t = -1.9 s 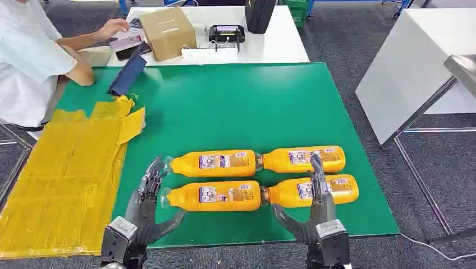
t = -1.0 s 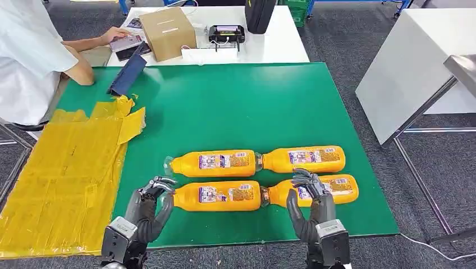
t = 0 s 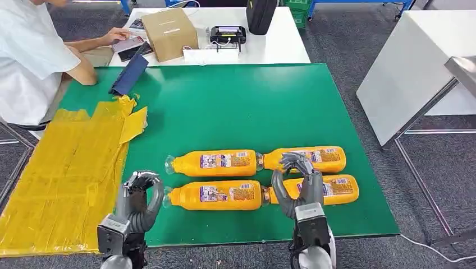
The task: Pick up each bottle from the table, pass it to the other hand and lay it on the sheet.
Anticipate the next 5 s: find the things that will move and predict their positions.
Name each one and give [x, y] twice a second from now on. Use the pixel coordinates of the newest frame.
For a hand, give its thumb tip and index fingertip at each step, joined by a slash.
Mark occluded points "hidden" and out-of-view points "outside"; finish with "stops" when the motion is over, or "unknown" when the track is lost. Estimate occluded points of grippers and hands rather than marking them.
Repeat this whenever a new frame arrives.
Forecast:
left robot hand: [158, 183]/[158, 178] [178, 201]/[146, 149] [168, 188]/[138, 137] [160, 177]/[125, 126] [161, 172]/[127, 121] [166, 172]/[135, 120] [170, 170]/[141, 119] [174, 170]/[147, 119] [176, 171]/[150, 117] [179, 172]/[155, 117] [180, 172]/[157, 117]
right robot hand: [276, 173]/[281, 160] [267, 158]/[308, 111] [219, 155]/[219, 104] [209, 160]/[205, 116] [213, 166]/[214, 129] [223, 172]/[227, 136] [227, 178]/[229, 145] [222, 178]/[216, 146] [227, 176]/[224, 147] [232, 176]/[231, 148] [233, 176]/[231, 150]
human hand on the right: [118, 39]/[132, 33] [118, 39]/[132, 33] [119, 40]/[135, 33] [120, 40]/[138, 34] [118, 45]/[136, 34] [116, 49]/[136, 35] [117, 51]/[138, 36] [115, 54]/[137, 37] [115, 54]/[136, 38] [117, 45]/[133, 35] [118, 43]/[132, 36]

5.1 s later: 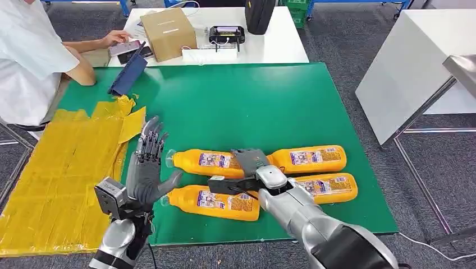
orange detergent bottle: [214, 163] [203, 153] [227, 141] [251, 129] [193, 164] [162, 181] [152, 179] [156, 166] [156, 154] [134, 150] [111, 159]
left robot hand: [181, 172]/[157, 117] [182, 181]/[160, 124] [183, 194]/[160, 134] [184, 207]/[159, 144] [183, 205]/[162, 144] [174, 198]/[156, 139] [168, 192]/[154, 136] [173, 183]/[161, 135] [173, 173]/[166, 133] [154, 162]/[158, 130] [144, 166]/[141, 135]
right robot hand: [233, 176]/[231, 151] [228, 170]/[221, 138] [248, 169]/[249, 134] [268, 168]/[277, 131] [221, 197]/[226, 154] [196, 210]/[199, 165] [186, 213]/[191, 166] [187, 217]/[198, 165] [192, 216]/[209, 160] [209, 199]/[232, 143] [212, 195]/[232, 141]

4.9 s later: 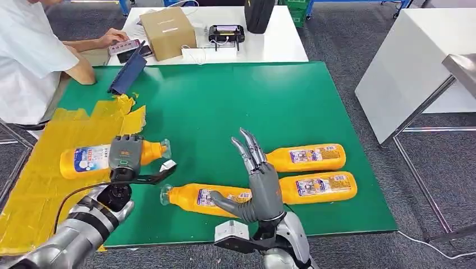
orange detergent bottle: [112, 158] [108, 163] [105, 167] [103, 170] [104, 171] [104, 172] [88, 153] [44, 105] [68, 70] [77, 64] [77, 64]
orange detergent bottle: [213, 203] [213, 202] [213, 201] [212, 199] [209, 191] [206, 184] [205, 178] [206, 176] [269, 137] [232, 136] [203, 147]
left robot hand: [141, 166]/[140, 137] [154, 165]/[145, 130] [167, 163]/[151, 123] [177, 162]/[156, 117] [178, 162]/[156, 110] [179, 163]/[156, 104] [180, 165]/[157, 102] [183, 169]/[159, 107] [185, 173]/[161, 115] [194, 173]/[175, 116] [194, 172]/[180, 117]
right robot hand: [211, 194]/[232, 138] [217, 201]/[231, 152] [222, 208]/[229, 165] [226, 212]/[228, 175] [223, 205]/[224, 171] [221, 199]/[220, 167] [221, 195]/[220, 165] [226, 196]/[226, 164] [260, 169]/[288, 143] [231, 175]/[255, 141] [211, 183]/[227, 145]
human hand on the left: outside outside outside outside outside outside [75, 144]/[75, 159] [51, 117]/[62, 133] [66, 82]/[84, 95] [69, 36]/[79, 41] [74, 29]/[83, 33]

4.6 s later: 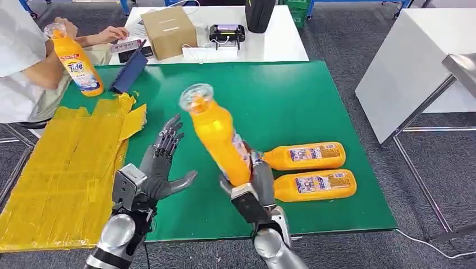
orange detergent bottle: [219, 138] [199, 149] [179, 161] [177, 164] [158, 145] [82, 127] [70, 126] [114, 153] [107, 169] stops
left robot hand: [196, 172]/[178, 116] [193, 172]/[180, 117] [191, 172]/[182, 119] [192, 172]/[184, 132] [184, 152]/[165, 121] [112, 137]/[98, 97] [100, 138]/[100, 103] [131, 158]/[134, 129] [128, 169]/[125, 141] [136, 169]/[122, 136] [146, 173]/[110, 134]
right robot hand: [222, 178]/[242, 142] [208, 184]/[223, 146] [195, 191]/[203, 151] [192, 193]/[200, 152] [199, 200]/[222, 152] [263, 176]/[312, 132] [286, 165]/[350, 126] [285, 162]/[351, 124] [273, 158]/[334, 115] [264, 159]/[318, 114] [262, 171]/[296, 125]
human hand on the left: [68, 26]/[77, 30] [76, 30]/[85, 33] [83, 33]/[93, 37] stops

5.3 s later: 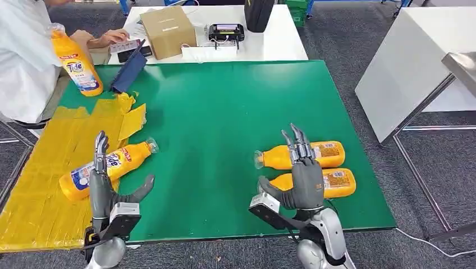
orange detergent bottle: [107, 170] [107, 170] [107, 170] [109, 170] [110, 170] [111, 170] [110, 172] [90, 139] [59, 83] stops
left robot hand: [152, 176]/[103, 132] [156, 179]/[108, 131] [160, 180]/[113, 129] [161, 177]/[115, 126] [161, 177]/[115, 126] [162, 177]/[116, 126] [163, 176]/[118, 127] [164, 174]/[119, 125] [164, 172]/[118, 123] [163, 172]/[117, 123] [161, 176]/[115, 127]
right robot hand: [260, 178]/[283, 132] [278, 189]/[290, 147] [292, 198]/[296, 159] [295, 195]/[299, 156] [296, 195]/[301, 156] [300, 196]/[304, 157] [306, 198]/[310, 159] [310, 199]/[315, 162] [313, 199]/[318, 165] [312, 200]/[315, 169] [305, 201]/[307, 170]
human hand on the left: [83, 34]/[94, 38] [84, 34]/[94, 38] [84, 34]/[95, 38] [86, 36]/[97, 40] [84, 32]/[94, 37] [91, 80]/[96, 91] [105, 142]/[103, 162] [91, 134]/[94, 152] [65, 92]/[79, 100] [49, 42]/[59, 46] [73, 39]/[83, 42]

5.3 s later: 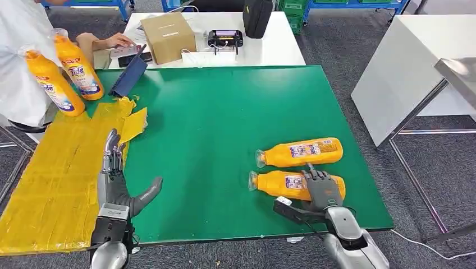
orange detergent bottle: [299, 186] [281, 177] [256, 166] [232, 154] [211, 162] [190, 176] [181, 182] [180, 183] [161, 169] [143, 155] [126, 148]
left robot hand: [161, 178]/[115, 129] [170, 181]/[128, 129] [185, 187]/[148, 131] [200, 193]/[169, 132] [203, 193]/[172, 129] [203, 191]/[171, 126] [203, 192]/[176, 135] [203, 196]/[186, 154] [183, 177]/[167, 145] [170, 160]/[151, 132] [153, 159]/[153, 131]
right robot hand: [301, 201]/[303, 171] [284, 195]/[287, 162] [261, 185]/[268, 150] [238, 176]/[249, 138] [218, 186]/[225, 145] [198, 200]/[200, 157] [192, 206]/[192, 162] [194, 207]/[196, 162] [204, 197]/[220, 147] [242, 180]/[278, 134] [262, 164]/[315, 122]
human hand on the right: [120, 46]/[135, 45] [119, 44]/[135, 41] [119, 43]/[135, 38] [119, 41]/[135, 35] [120, 41]/[137, 35] [121, 41]/[139, 36] [120, 42]/[137, 36] [118, 42]/[133, 36] stops

